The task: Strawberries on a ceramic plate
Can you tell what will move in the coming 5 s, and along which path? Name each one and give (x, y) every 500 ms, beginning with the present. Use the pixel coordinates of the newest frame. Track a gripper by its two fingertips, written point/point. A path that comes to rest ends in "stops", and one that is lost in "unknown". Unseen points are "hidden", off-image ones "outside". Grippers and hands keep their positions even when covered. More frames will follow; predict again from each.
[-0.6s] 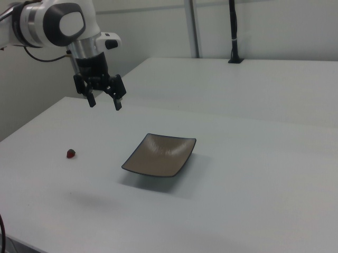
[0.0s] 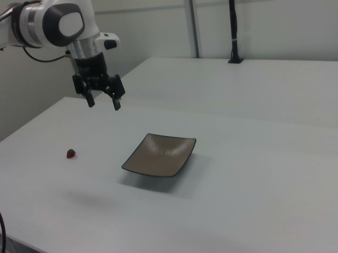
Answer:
small red strawberry: (71, 153) (71, 153) (71, 153) (71, 153) (71, 153) (71, 153) (71, 153) (71, 153) (71, 153) (70, 145) (70, 124)
gripper: (117, 109)/(94, 106) (107, 107)/(83, 106) (76, 104)/(54, 102) (50, 110)/(29, 107) (52, 124)/(32, 121) (65, 138)/(45, 136) (73, 147)/(55, 146) (79, 154)/(60, 153) (76, 155)/(69, 155) (76, 152)/(70, 151) (73, 128)/(66, 128)

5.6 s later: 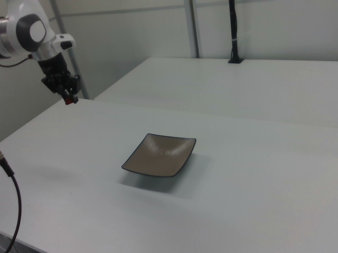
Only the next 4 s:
small red strawberry: (69, 100) (96, 106) (123, 113) (149, 121) (157, 139) (161, 152) (160, 158) stops
gripper: (76, 102)/(69, 102) (95, 97)/(87, 97) (127, 105)/(118, 106) (157, 123)/(149, 123) (164, 144)/(156, 144) (166, 155)/(159, 155) (169, 157)/(155, 157) (171, 137)/(149, 137) (152, 107)/(127, 108)

